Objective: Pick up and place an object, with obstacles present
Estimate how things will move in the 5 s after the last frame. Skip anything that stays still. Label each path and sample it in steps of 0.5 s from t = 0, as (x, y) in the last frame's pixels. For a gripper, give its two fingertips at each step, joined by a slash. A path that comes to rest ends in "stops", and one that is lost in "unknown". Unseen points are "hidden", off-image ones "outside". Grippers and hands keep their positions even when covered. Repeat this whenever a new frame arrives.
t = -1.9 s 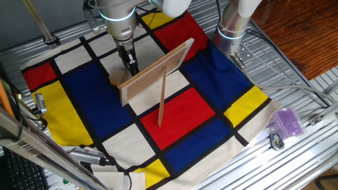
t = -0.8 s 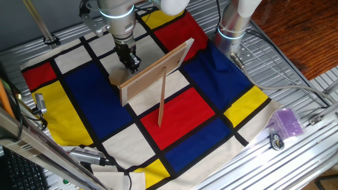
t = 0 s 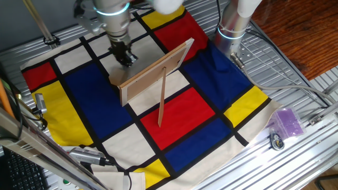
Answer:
gripper: (127, 69)/(127, 69) (116, 70)/(116, 70) (112, 74)/(110, 73) (117, 76)/(107, 73) (119, 76)/(107, 73) (119, 76)/(108, 72) (119, 76)/(108, 72) (120, 76)/(106, 71) (121, 75)/(106, 71) (122, 77)/(107, 74) (123, 79)/(109, 75)

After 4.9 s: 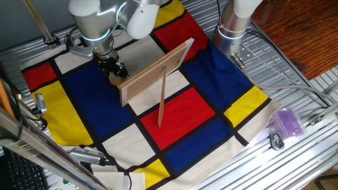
wooden block: (119, 79) (117, 79) (115, 75) (114, 71) (112, 68) (111, 68) (110, 69) (110, 69) (111, 66) (119, 62) (131, 69)
gripper: (124, 79)/(109, 75) (122, 79)/(110, 75) (119, 76)/(108, 72) (116, 71)/(104, 67) (119, 69)/(107, 65) (117, 70)/(104, 66) (117, 70)/(105, 66) (117, 70)/(105, 66) (118, 68)/(106, 65) (127, 60)/(113, 56) (138, 69)/(124, 63)

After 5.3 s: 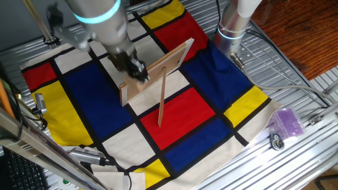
wooden block: (135, 81) (138, 98) (139, 113) (139, 119) (140, 122) (141, 123) stops
gripper: (143, 85)/(130, 78) (146, 104)/(134, 96) (145, 117)/(134, 109) (145, 124)/(134, 116) (146, 126)/(135, 119) (147, 126)/(136, 119) (147, 126)/(136, 119) (147, 126)/(136, 119) (147, 126)/(136, 120) (147, 126)/(136, 119) (147, 128)/(136, 122)

